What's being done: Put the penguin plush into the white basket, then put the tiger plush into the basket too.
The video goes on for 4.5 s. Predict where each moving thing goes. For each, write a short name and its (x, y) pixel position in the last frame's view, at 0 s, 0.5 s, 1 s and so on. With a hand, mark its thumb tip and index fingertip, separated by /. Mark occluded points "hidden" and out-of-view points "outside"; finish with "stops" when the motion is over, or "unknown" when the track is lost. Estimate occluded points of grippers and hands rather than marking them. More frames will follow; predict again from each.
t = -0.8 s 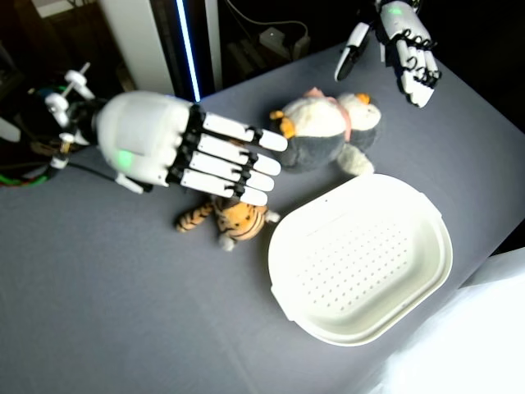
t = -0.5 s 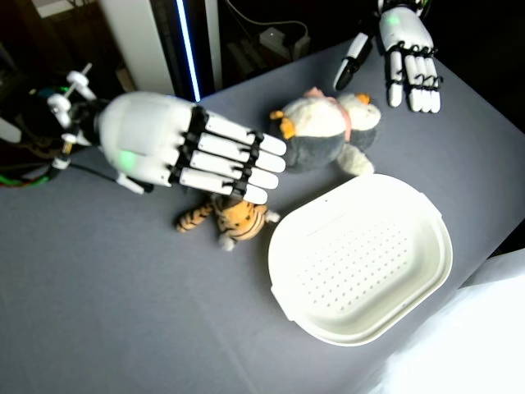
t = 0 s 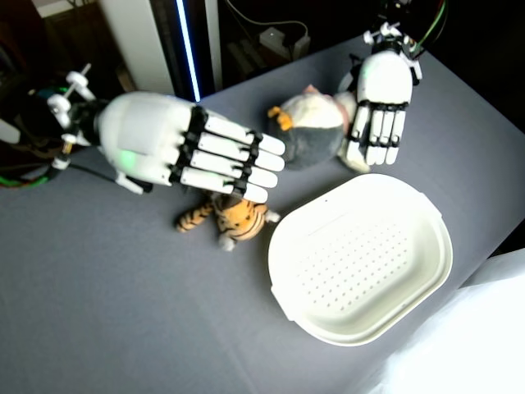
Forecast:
grey and white penguin plush: (322, 130) (344, 108) (396, 154) (415, 179) (413, 189) (410, 199) stops
orange striped tiger plush: (224, 192) (224, 192) (224, 192) (224, 192) (224, 192) (224, 192) (222, 191) (248, 200) (295, 221) (340, 264)
left robot hand: (223, 130)/(283, 149) (224, 130)/(283, 149) (222, 133)/(281, 154) (216, 135)/(272, 155) (206, 136)/(260, 153) (197, 137)/(247, 151) (202, 141)/(243, 161) (229, 147)/(266, 160) (269, 157)/(312, 158) (299, 182)/(378, 182)
right robot hand: (340, 95)/(351, 160) (360, 79)/(380, 117) (410, 110)/(444, 160) (415, 118)/(465, 159) (390, 108)/(457, 130) (365, 99)/(449, 100) (363, 92)/(452, 88) (363, 89)/(453, 81) (362, 86)/(453, 78) (360, 80)/(454, 70)

